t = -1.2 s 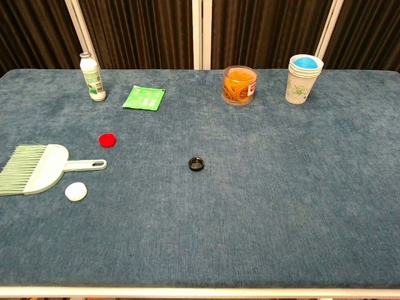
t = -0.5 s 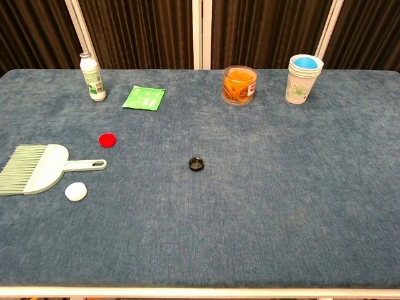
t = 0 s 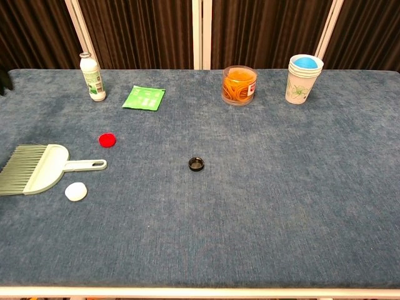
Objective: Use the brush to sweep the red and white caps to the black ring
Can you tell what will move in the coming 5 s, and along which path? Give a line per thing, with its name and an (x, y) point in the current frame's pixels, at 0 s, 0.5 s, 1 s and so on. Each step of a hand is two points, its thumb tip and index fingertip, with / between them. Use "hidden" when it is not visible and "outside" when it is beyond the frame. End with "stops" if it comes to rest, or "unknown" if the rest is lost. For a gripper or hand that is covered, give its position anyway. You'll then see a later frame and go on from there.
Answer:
pale green hand brush: (42, 169) (42, 169) (42, 169) (43, 167) (42, 168) (50, 159) (64, 142) (91, 117) (129, 132) (169, 143) (165, 132)
red bottle cap: (107, 140) (107, 140) (107, 140) (107, 140) (107, 140) (107, 140) (107, 140) (108, 140) (109, 141) hidden (188, 158)
five-fingered robot hand: (0, 119)/(3, 94) (46, 166)/(53, 137) (69, 174)/(76, 151) (73, 171)/(72, 156) (74, 172)/(71, 157) (80, 155)/(75, 141) (88, 129)/(83, 116) (108, 99)/(105, 88) (149, 120)/(145, 108) (191, 132)/(188, 119) (186, 118)/(181, 105)

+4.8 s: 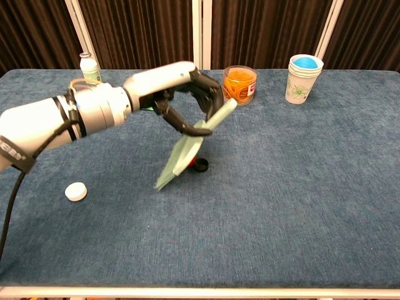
pale green hand brush: (189, 145) (125, 130) (78, 150) (98, 169) (150, 161) (178, 143) (176, 141) (177, 154) (171, 142) (107, 126) (96, 138)
white bottle cap: (76, 191) (76, 191) (76, 191) (76, 191) hidden hidden (167, 172) hidden hidden (185, 167) (185, 167)
five-fingered robot hand: (211, 133)/(208, 120) (145, 113)/(139, 101) (98, 130)/(91, 119) (118, 148)/(110, 136) (174, 138)/(163, 129) (204, 121)/(192, 113) (202, 120)/(190, 111) (204, 133)/(192, 125) (200, 126)/(190, 116) (139, 121)/(132, 106) (85, 137)/(99, 107)

